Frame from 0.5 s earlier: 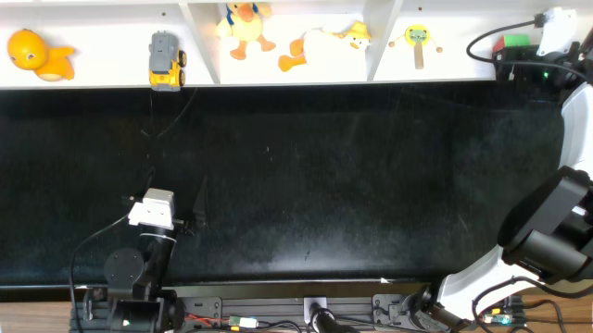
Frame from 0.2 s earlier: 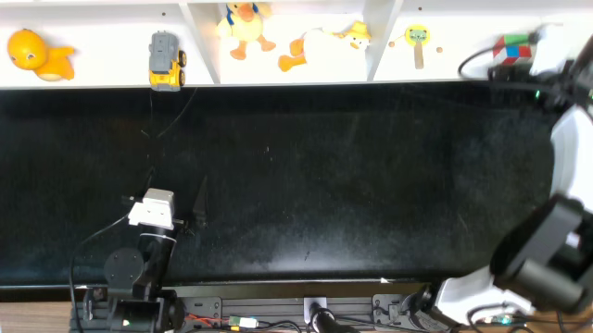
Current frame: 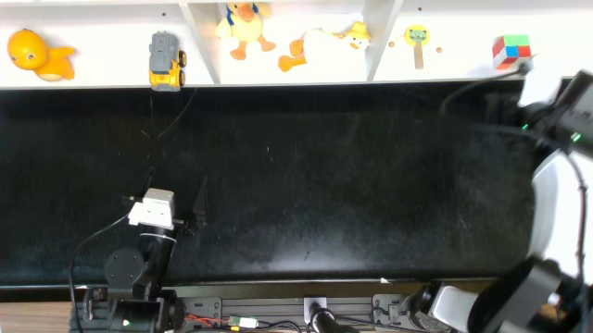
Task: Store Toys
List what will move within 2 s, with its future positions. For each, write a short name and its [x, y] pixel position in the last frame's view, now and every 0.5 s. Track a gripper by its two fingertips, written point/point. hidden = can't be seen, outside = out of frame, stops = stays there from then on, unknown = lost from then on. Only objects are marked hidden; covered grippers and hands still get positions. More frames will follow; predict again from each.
robot's right gripper: [481, 104]/[532, 97] [399, 150]/[448, 142] [404, 170]/[453, 170] [410, 165]/[463, 165] [410, 165]/[462, 165]

